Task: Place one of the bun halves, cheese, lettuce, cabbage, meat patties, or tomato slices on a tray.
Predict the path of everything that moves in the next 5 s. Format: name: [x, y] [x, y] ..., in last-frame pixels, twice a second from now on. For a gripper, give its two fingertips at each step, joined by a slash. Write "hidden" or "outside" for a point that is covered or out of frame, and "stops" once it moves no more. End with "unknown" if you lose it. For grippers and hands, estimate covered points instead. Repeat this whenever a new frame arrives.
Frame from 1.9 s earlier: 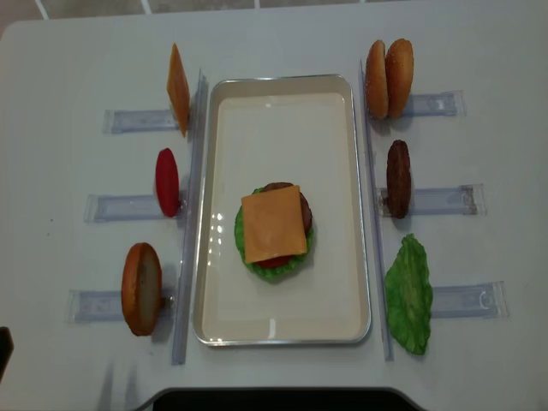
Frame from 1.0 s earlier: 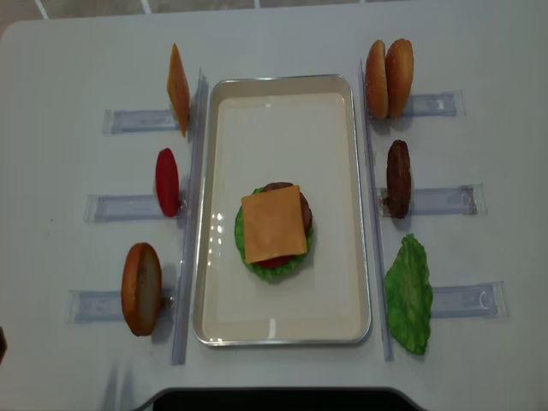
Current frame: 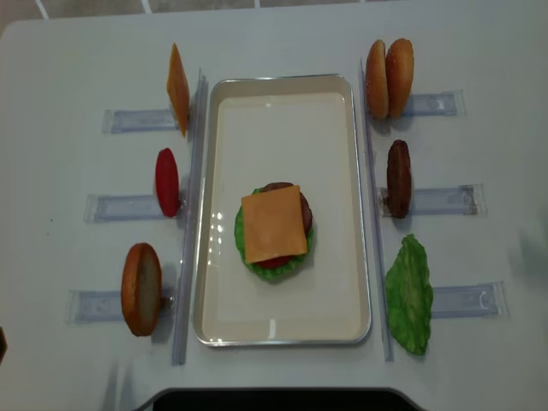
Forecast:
sesame top bun half: [377, 79] [377, 79] [377, 79] [377, 79] [377, 79] [377, 79] [375, 79] [375, 79] [372, 74] [364, 62] [316, 106]
right gripper: outside [537, 69]/[546, 69] [486, 31]/[543, 27] [386, 53]/[439, 41] [350, 68]/[400, 52] [351, 79]/[399, 64] [356, 83]/[391, 73] [364, 79]/[384, 74] [364, 71]/[382, 66] [356, 55]/[375, 50] [305, 103]/[325, 97]

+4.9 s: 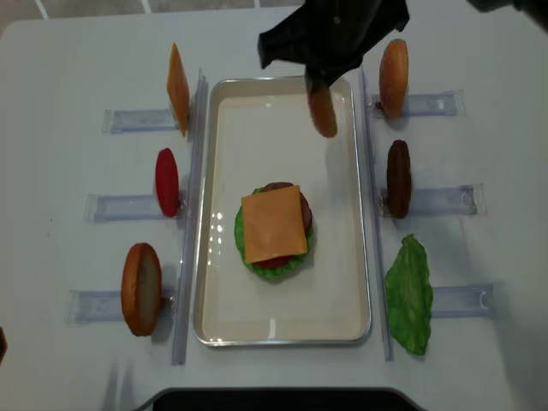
sesame top bun half: [320, 95] [295, 163] [275, 152] [265, 151] [268, 175] [269, 195] [266, 201] [264, 205] [265, 208] [267, 209] [278, 215]
right gripper: [309, 91]/[330, 85] [281, 167]/[302, 161] [262, 144]/[278, 148] [254, 138]/[266, 147] [259, 163]/[271, 171] [260, 184]/[271, 193] [257, 190]/[268, 199] [256, 194]/[267, 204] [258, 199]/[269, 208] [273, 204]/[273, 209] [299, 200]/[279, 204]

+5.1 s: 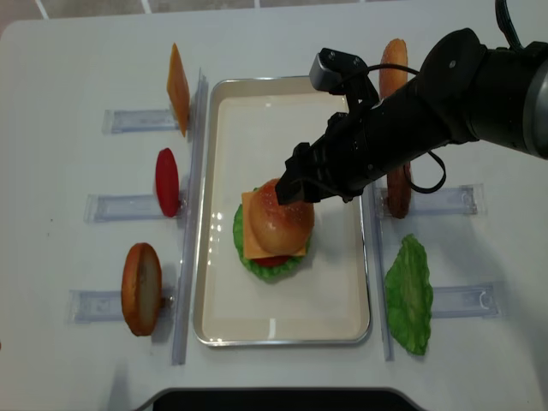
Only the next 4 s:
right gripper: [307, 197]/[281, 202] [304, 177]/[279, 183] [334, 103]/[306, 112] [387, 94]/[353, 104] outside outside outside outside outside

